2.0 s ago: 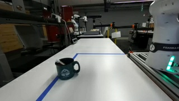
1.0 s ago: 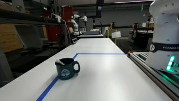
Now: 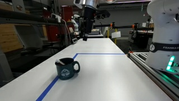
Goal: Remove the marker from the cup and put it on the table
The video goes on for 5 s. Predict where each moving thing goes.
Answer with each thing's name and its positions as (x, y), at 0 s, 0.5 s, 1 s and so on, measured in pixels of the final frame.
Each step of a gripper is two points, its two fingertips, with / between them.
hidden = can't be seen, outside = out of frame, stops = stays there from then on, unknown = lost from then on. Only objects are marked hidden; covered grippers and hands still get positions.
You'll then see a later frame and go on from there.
gripper: (81, 38)/(85, 41) (78, 41)/(82, 44) (73, 43)/(76, 46) (73, 43)/(75, 47) (68, 45)/(69, 49) (65, 50)/(64, 54) (62, 53)/(61, 57) (61, 55)/(60, 59) (60, 57)/(59, 61) (60, 60)/(59, 63) (61, 61)/(60, 64)

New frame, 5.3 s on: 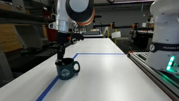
marker with red cap: (64, 66) (61, 64) (59, 49) (69, 46) (75, 57) (77, 61) (78, 63) stops
gripper: (61, 63)/(60, 65) (58, 61)/(58, 63) (54, 45)/(54, 46) (66, 43)/(66, 44) (72, 55)/(71, 56) (75, 59)/(74, 60) (74, 63)/(73, 64) (72, 59)/(69, 62) (71, 51)/(68, 54) (74, 43)/(69, 44) (74, 42)/(70, 43)

